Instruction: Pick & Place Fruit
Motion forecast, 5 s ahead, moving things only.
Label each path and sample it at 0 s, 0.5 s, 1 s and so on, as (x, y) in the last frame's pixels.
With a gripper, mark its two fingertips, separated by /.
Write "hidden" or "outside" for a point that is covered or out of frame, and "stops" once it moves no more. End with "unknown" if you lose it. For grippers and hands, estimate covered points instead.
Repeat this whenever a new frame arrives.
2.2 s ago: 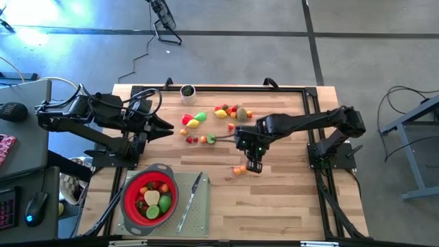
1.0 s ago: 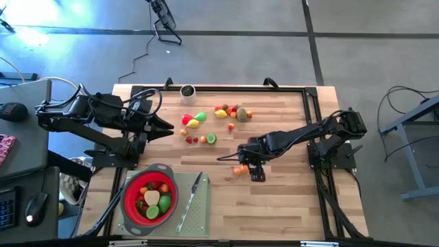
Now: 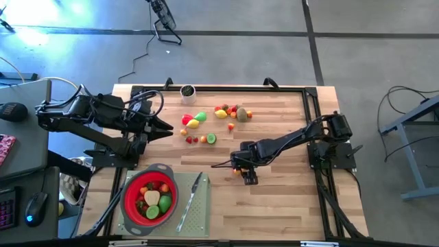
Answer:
small yellow-orange peach: hidden hidden hidden hidden (240, 157) (237, 136) (241, 134) (241, 133) (241, 132) (240, 133) (239, 135)
robot's left gripper: (173, 128)/(173, 133) (173, 128)/(173, 133) (173, 128)/(173, 133) (173, 128)/(173, 133) (174, 128)/(173, 133) (187, 130)/(187, 135) (221, 132)/(221, 138) (237, 137)/(237, 143) (238, 128)/(238, 136) (243, 134)/(243, 142) (245, 137)/(245, 145)
robot's right gripper: (244, 173)/(243, 162) (245, 174)/(244, 164) (244, 173)/(243, 165) (245, 171)/(244, 166) (238, 162)/(238, 156) (235, 136)/(235, 130) (238, 136)/(237, 130) (239, 138)/(237, 132) (239, 136)/(237, 130) (237, 137)/(236, 131) (235, 140)/(234, 134)

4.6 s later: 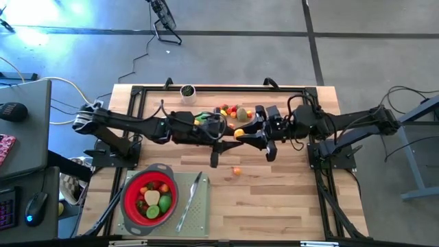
small yellow-orange peach: (239, 134) (239, 136) (239, 137) (239, 138) (239, 139) (239, 141) (222, 143) (184, 169) (153, 190) (143, 193) (144, 205)
robot's left gripper: (244, 135)/(244, 142) (245, 137)/(245, 145) (245, 138)/(245, 145) (245, 138)/(245, 145) (245, 142)/(245, 142) (245, 143)/(244, 143) (228, 147)/(228, 148) (187, 175)/(187, 176) (146, 198)/(146, 198) (138, 197)/(139, 198) (138, 204)/(138, 206)
robot's right gripper: (236, 138)/(235, 132) (235, 140)/(234, 134) (235, 142)/(234, 136) (235, 144)/(234, 137) (236, 145)/(234, 138) (243, 141)/(240, 128) (265, 134)/(258, 117) (257, 128)/(255, 112) stops

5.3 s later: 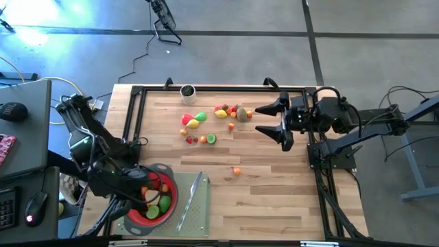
robot's left gripper: (148, 210)/(148, 211) (167, 190)/(167, 191) (171, 169)/(171, 170) (178, 147)/(178, 148) (186, 130)/(186, 131) (174, 112)/(174, 113) (159, 111)/(159, 112) stops
robot's right gripper: (255, 128)/(255, 112) (254, 132)/(254, 117) (253, 133)/(254, 117) (248, 136)/(249, 121) (248, 137)/(249, 123) (242, 134)/(243, 120) (225, 143)/(228, 130) (235, 160)/(240, 147) (234, 168)/(244, 160) (233, 174)/(243, 166) (232, 175)/(242, 167)

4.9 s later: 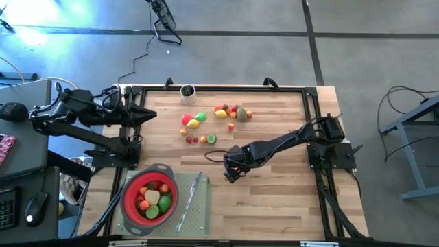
small red-orange peach: hidden hidden hidden hidden hidden hidden (226, 138) (219, 128) stops
robot's left gripper: (158, 113)/(158, 114) (158, 114)/(158, 114) (158, 114)/(158, 114) (158, 114)/(158, 115) (158, 114)/(158, 115) (158, 114)/(158, 115) (158, 114)/(158, 115) (168, 117)/(168, 119) (186, 113)/(186, 125) (208, 125)/(207, 138) (212, 126)/(211, 137)
robot's right gripper: (233, 174)/(243, 166) (233, 174)/(241, 168) (235, 173)/(239, 170) (235, 173)/(239, 170) (232, 173)/(236, 170) (229, 160)/(232, 158) (225, 138)/(227, 135) (219, 130)/(220, 126) (219, 131)/(220, 126) stops

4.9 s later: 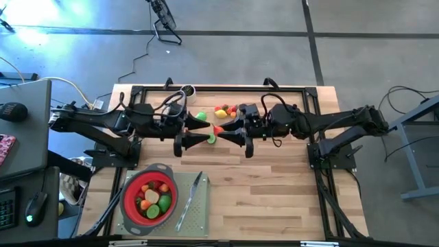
small red-orange peach: (218, 130) (219, 131) (219, 132) (219, 132) (219, 132) (220, 133) (221, 134) (221, 134) (219, 135) (205, 146) (184, 162)
robot's left gripper: (211, 125)/(210, 136) (220, 129)/(219, 138) (223, 130)/(223, 137) (225, 133)/(225, 138) (225, 133)/(225, 137) (225, 132)/(226, 136) (225, 133)/(226, 136) (225, 133)/(226, 135) (225, 134)/(225, 137) (211, 145)/(208, 150) (191, 162)/(186, 167)
robot's right gripper: (218, 134)/(218, 129) (219, 134)/(218, 129) (219, 135)/(219, 130) (219, 136)/(218, 129) (219, 136)/(219, 130) (219, 136)/(219, 130) (219, 137)/(219, 131) (219, 139)/(219, 129) (228, 136)/(227, 119) (242, 133)/(240, 116) (240, 131)/(239, 116)

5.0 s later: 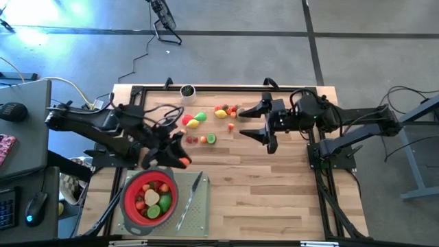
small red-orange peach: (184, 162) (158, 161) (158, 186) (155, 192) (154, 196) (155, 197) stops
robot's left gripper: (191, 162)/(186, 167) (165, 160)/(162, 166) (163, 183)/(161, 192) (164, 188)/(163, 196) (157, 194)/(155, 202) (157, 191)/(154, 203) (156, 193)/(154, 202) (156, 193)/(153, 201) (161, 188)/(158, 196) (167, 171)/(165, 178) (168, 153)/(168, 159)
robot's right gripper: (240, 131)/(239, 116) (239, 125)/(239, 111) (239, 124)/(240, 110) (238, 122)/(240, 108) (238, 120)/(241, 106) (238, 119)/(241, 105) (238, 119)/(241, 106) (238, 120)/(241, 106) (238, 120)/(241, 106) stops

